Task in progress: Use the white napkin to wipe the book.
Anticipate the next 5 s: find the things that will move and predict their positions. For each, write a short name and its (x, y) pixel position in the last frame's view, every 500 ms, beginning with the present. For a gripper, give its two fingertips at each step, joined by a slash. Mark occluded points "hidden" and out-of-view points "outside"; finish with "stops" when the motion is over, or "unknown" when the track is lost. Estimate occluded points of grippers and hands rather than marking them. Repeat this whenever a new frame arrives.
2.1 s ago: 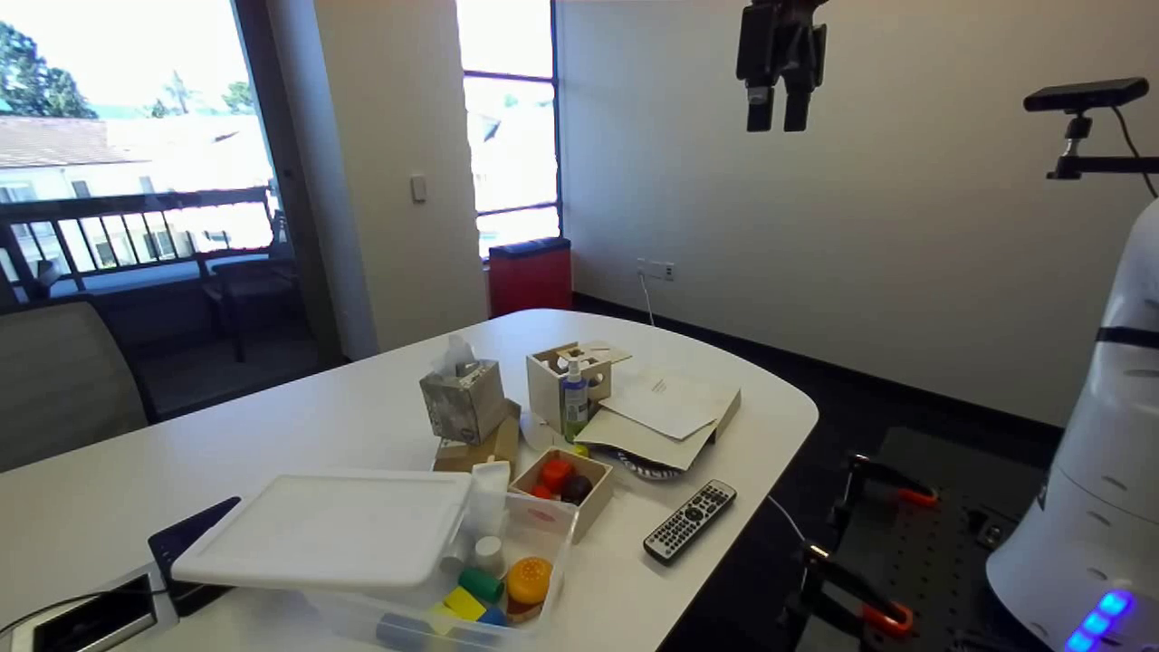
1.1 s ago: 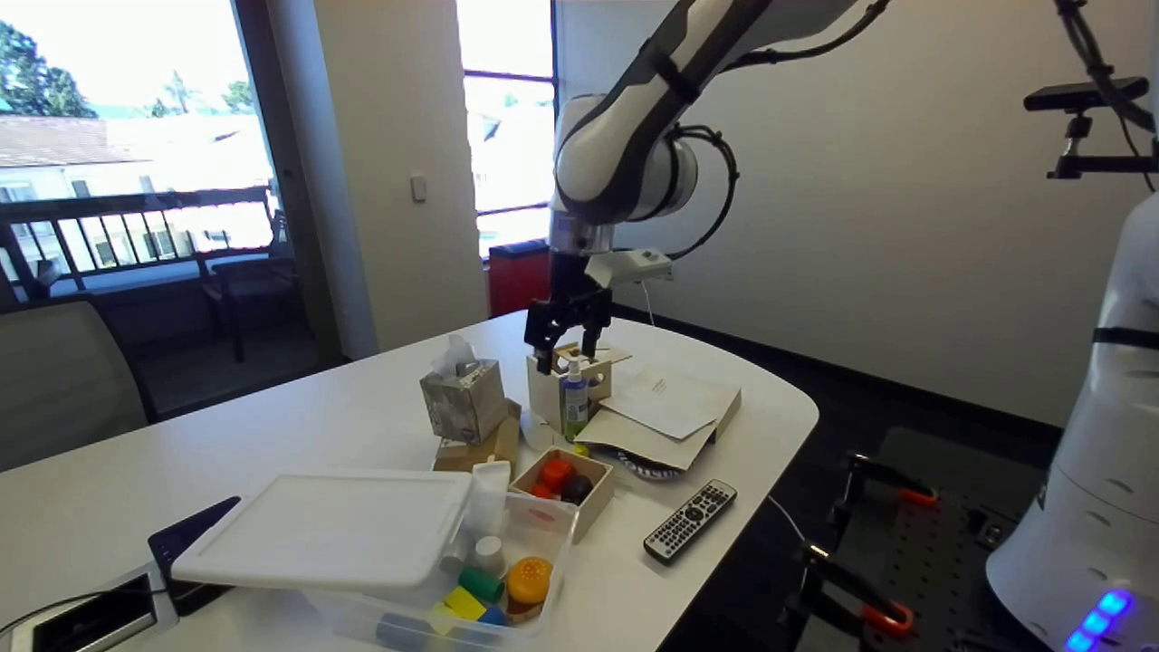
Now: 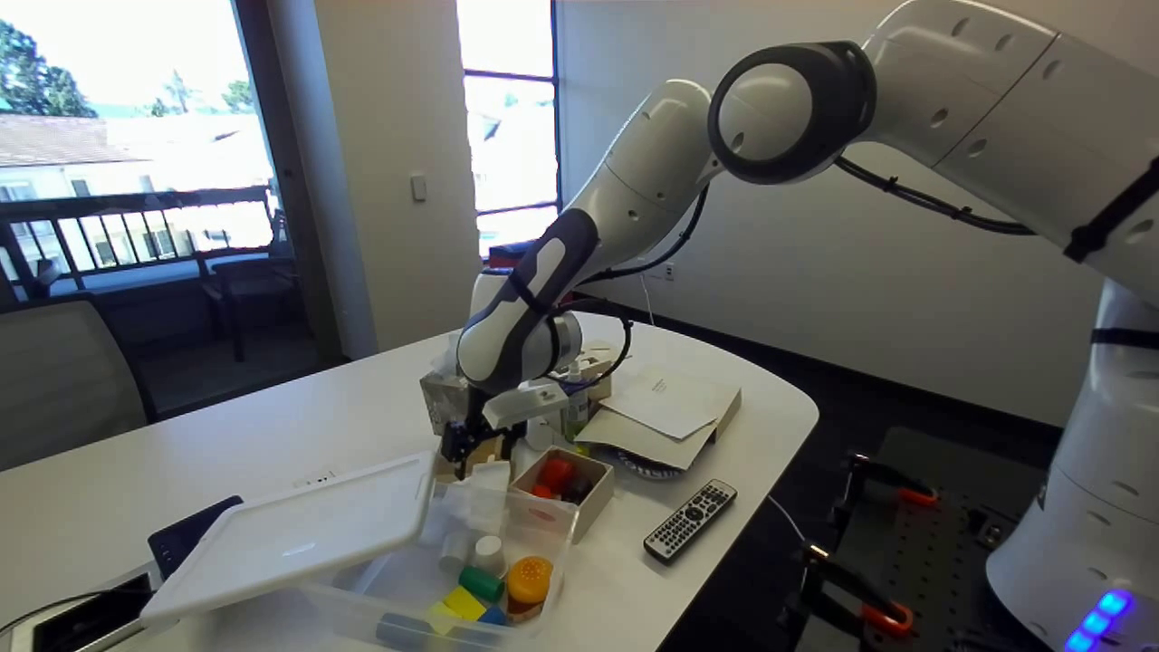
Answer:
white napkin: (476, 503) (478, 506) (480, 505) (487, 467) (521, 393) (591, 332) (666, 315) (662, 345) (663, 361) (670, 363) (670, 375)
gripper: (503, 459)/(461, 475) (505, 494)/(485, 503) (500, 501)/(499, 501) (497, 447)/(496, 447) (533, 357)/(533, 357) (600, 287)/(600, 287) (689, 272)/(688, 272) (671, 308)/(670, 307) (662, 313)/(662, 313) (667, 327)/(667, 327) (663, 358)/(663, 358)

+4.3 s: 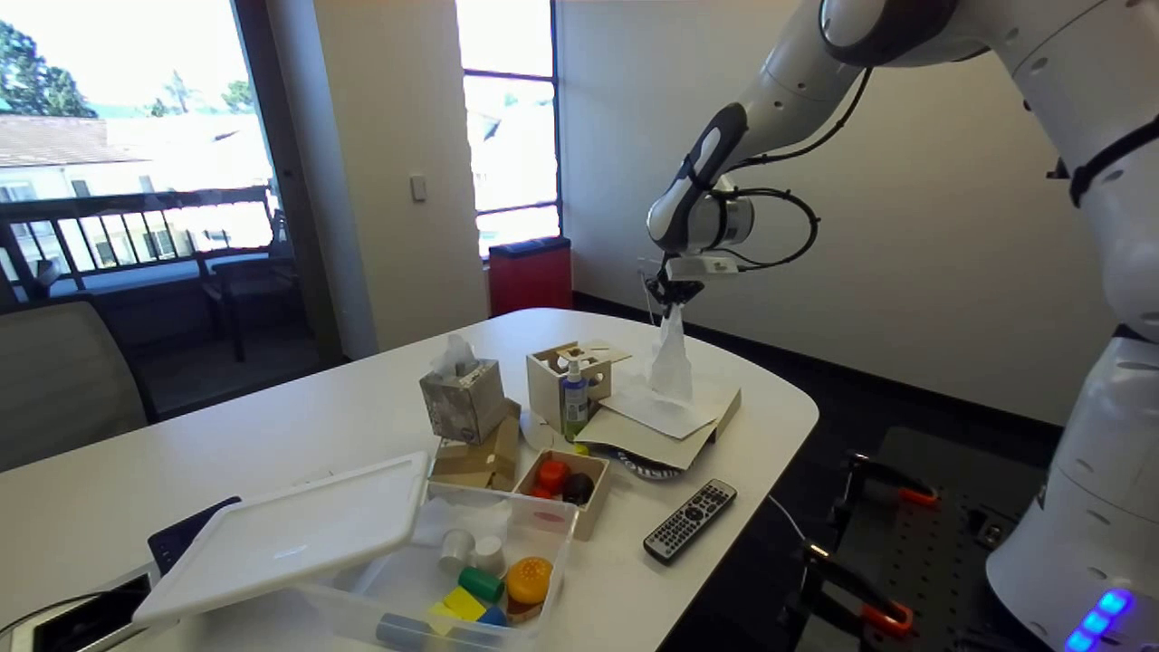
white napkin: (670, 359) (670, 371) (667, 381) (664, 386) (663, 389) (663, 381) (667, 378) (675, 382) (670, 391) (668, 395) (678, 394)
gripper: (668, 316)/(667, 316) (664, 350)/(664, 350) (660, 372)/(659, 372) (644, 394)/(644, 394) (653, 400)/(652, 400) (660, 384)/(659, 384) (667, 376)/(667, 376) (680, 383)/(679, 383) (664, 398)/(663, 398) (655, 404)/(654, 404) (669, 401)/(669, 401)

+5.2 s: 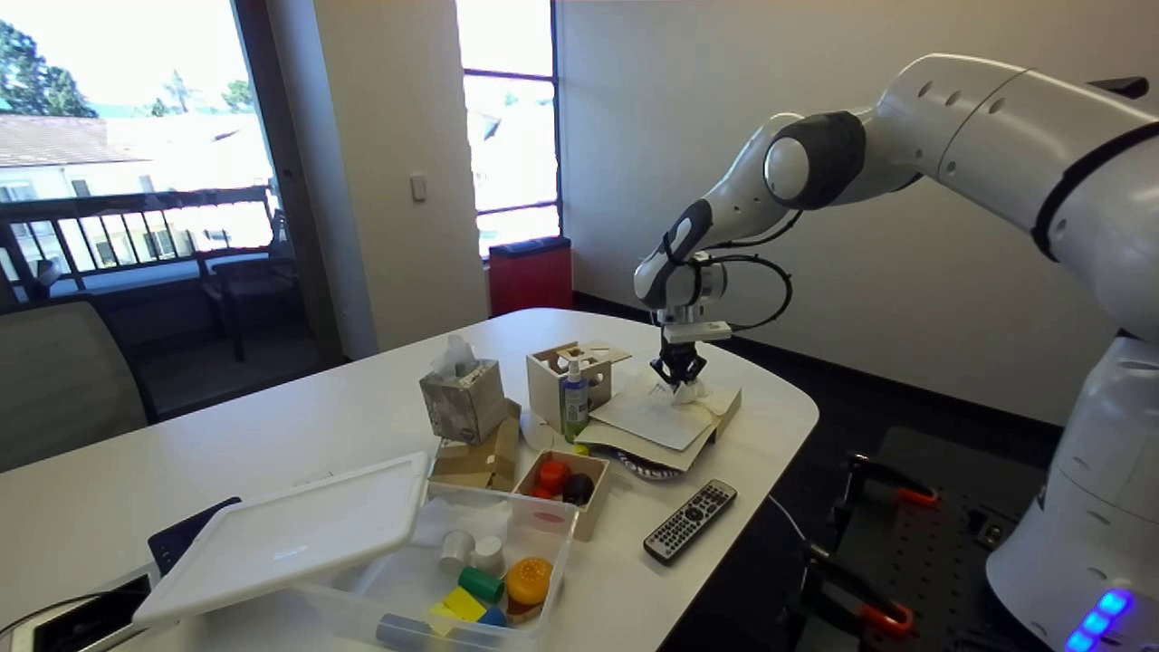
white napkin: (685, 391) (698, 391) (696, 398) (691, 408) (701, 414) (703, 407) (714, 400) (720, 396) (719, 392) (702, 386) (681, 384)
gripper: (679, 399)/(678, 399) (694, 397)/(693, 397) (690, 405)/(690, 406) (683, 419)/(682, 419) (694, 425)/(693, 425) (696, 416)/(696, 416) (704, 411)/(704, 411) (712, 402)/(711, 402) (710, 395)/(710, 395) (686, 377)/(686, 377) (659, 375)/(659, 375)

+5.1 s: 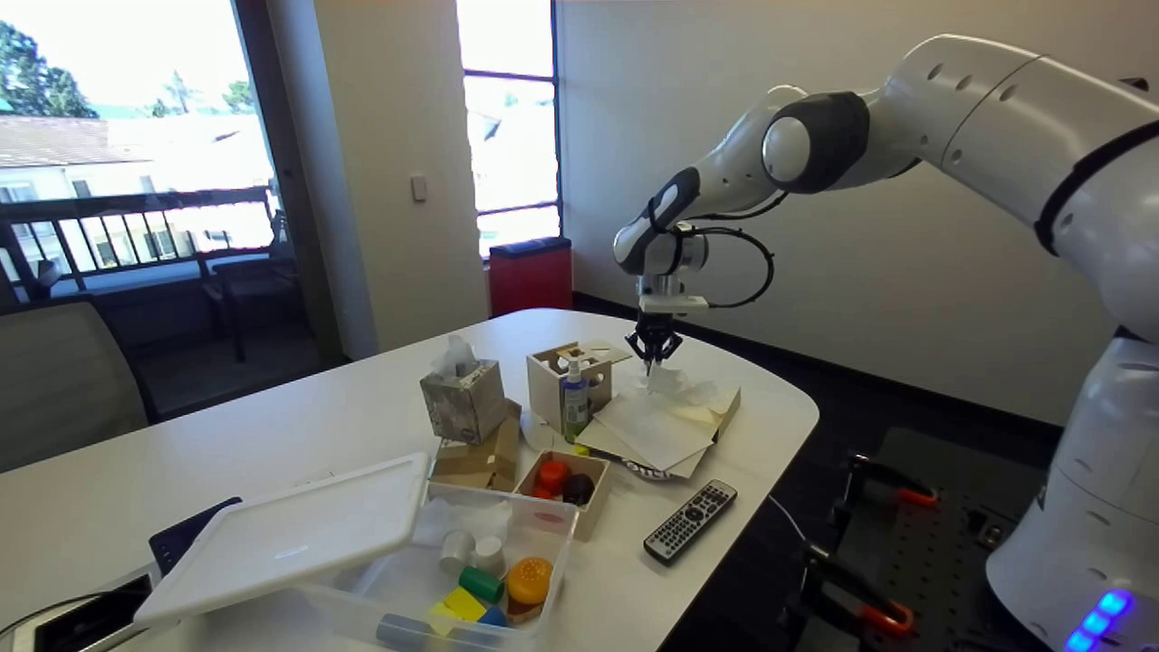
white napkin: (675, 384) (672, 384) (687, 381) (687, 369) (639, 333) (570, 316) (529, 384) (491, 450) (493, 475) (489, 474) (484, 464)
gripper: (652, 376)/(652, 376) (651, 377)/(650, 377) (676, 378)/(676, 378) (677, 356)/(676, 356) (629, 301)/(629, 301) (546, 290)/(545, 290) (475, 365)/(475, 365) (489, 435)/(489, 435) (490, 465)/(489, 466) (480, 467)/(471, 472) (468, 401)/(440, 413)

